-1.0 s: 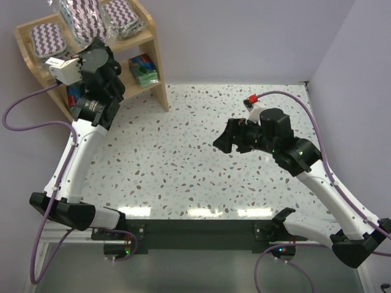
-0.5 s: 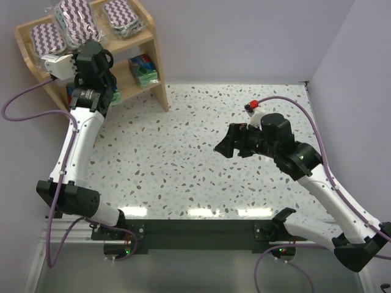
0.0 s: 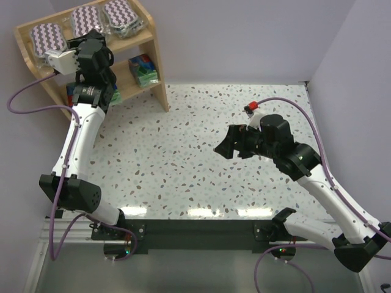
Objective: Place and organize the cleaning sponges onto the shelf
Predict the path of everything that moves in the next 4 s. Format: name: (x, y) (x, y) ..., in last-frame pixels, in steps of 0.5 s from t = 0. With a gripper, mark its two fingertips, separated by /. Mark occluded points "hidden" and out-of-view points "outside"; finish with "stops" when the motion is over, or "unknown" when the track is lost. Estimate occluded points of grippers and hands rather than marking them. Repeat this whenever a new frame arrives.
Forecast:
purple zigzag sponge pack: (89, 26) (90, 32) stops
robot's left gripper: (96, 46)/(93, 31) (97, 45)/(92, 19) (102, 60)/(99, 33) (107, 60)/(105, 35) (105, 59)/(105, 57) (101, 52)/(101, 52) (109, 47)/(109, 47) (122, 91)/(133, 87) (111, 120)/(130, 117)
robot's right gripper: (216, 149)/(233, 146) (216, 150)/(232, 147) (216, 152)/(233, 150) (217, 153)/(234, 151) (217, 156)/(234, 154) (217, 156)/(234, 154) (217, 156)/(234, 154) (218, 156)/(237, 154) (230, 155)/(249, 152)

